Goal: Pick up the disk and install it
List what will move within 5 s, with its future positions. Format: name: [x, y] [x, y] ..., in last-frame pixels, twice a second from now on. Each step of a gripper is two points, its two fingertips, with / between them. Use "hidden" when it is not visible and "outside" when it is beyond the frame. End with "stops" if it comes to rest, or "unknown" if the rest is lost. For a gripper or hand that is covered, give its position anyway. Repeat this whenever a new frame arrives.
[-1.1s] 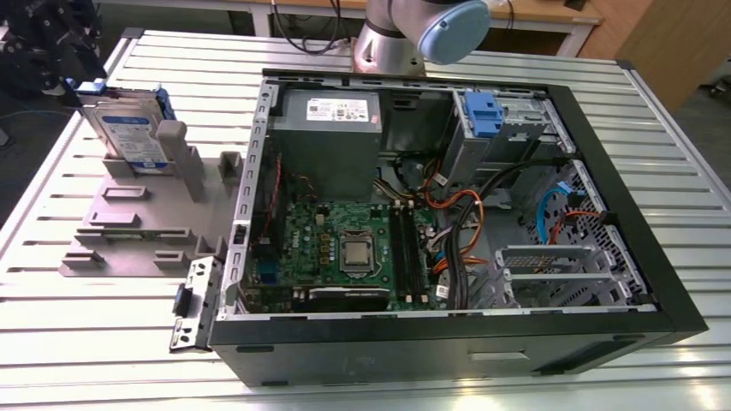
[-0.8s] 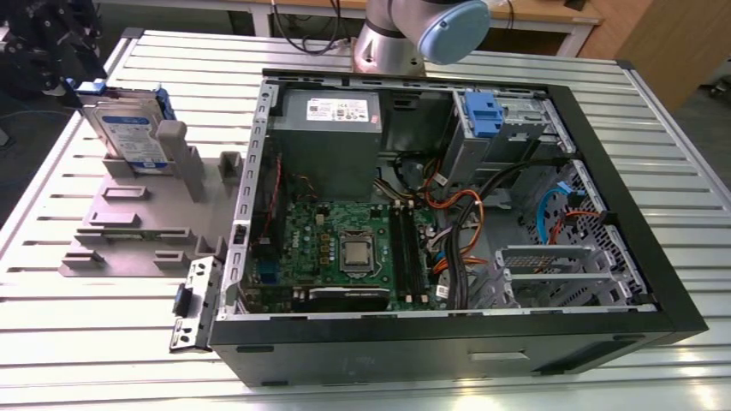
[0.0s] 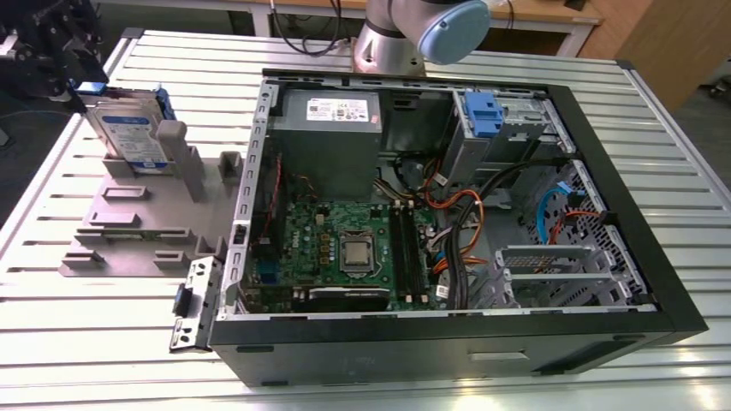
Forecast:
gripper: [101, 83]/[81, 111] [104, 88]/[84, 116] [105, 89]/[85, 117] [105, 91]/[86, 116] [104, 92]/[87, 116] [103, 95]/[90, 115] [104, 96]/[91, 115] [104, 97]/[92, 117] [106, 99]/[94, 119] stops

